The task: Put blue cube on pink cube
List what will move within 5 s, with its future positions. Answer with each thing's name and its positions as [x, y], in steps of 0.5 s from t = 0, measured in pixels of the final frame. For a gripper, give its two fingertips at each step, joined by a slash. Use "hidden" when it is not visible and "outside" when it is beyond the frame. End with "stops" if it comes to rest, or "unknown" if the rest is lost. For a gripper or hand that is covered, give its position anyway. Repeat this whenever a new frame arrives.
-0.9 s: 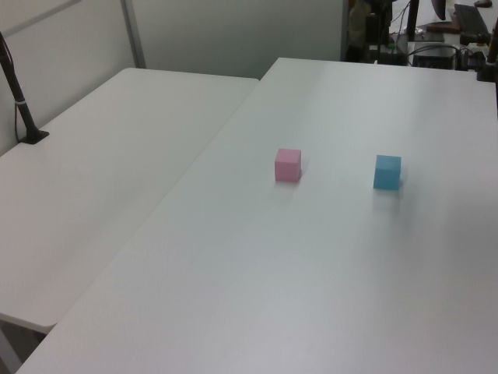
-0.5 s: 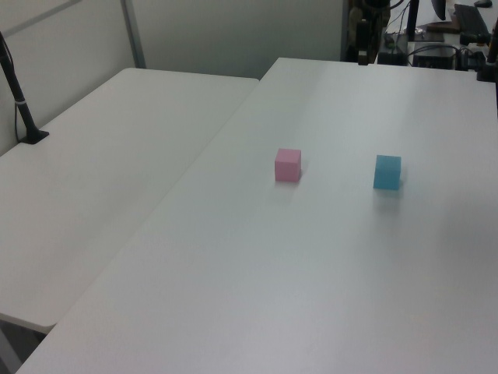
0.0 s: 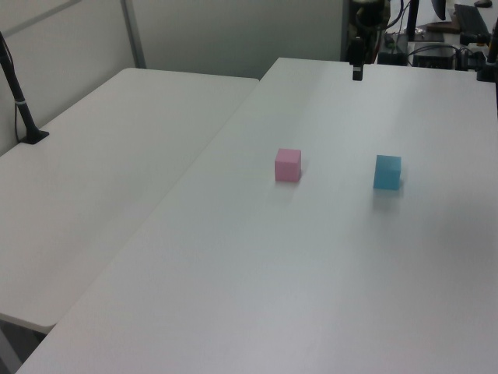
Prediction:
blue cube: [387, 172] [387, 172] [387, 172] [387, 172] [388, 165] [383, 133] [350, 114] [305, 127] [299, 132] [296, 140] [294, 144]
gripper: [367, 65]/[358, 80] [383, 95]/[376, 111] [388, 132]/[386, 152] [383, 163]/[385, 184] [383, 169]/[385, 184] [381, 131]/[382, 145] [346, 110]/[344, 123] [303, 124]/[299, 137] [299, 130]/[295, 143] [295, 136]/[290, 149] [295, 141]/[290, 154]

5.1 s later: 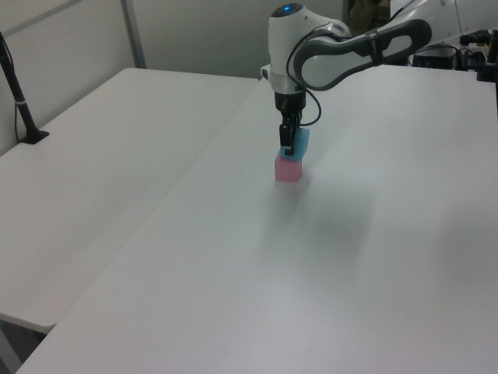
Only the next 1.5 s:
gripper: [296, 140]/[290, 154] [296, 124]/[288, 143] [344, 63]/[335, 82] [369, 64]/[362, 82]

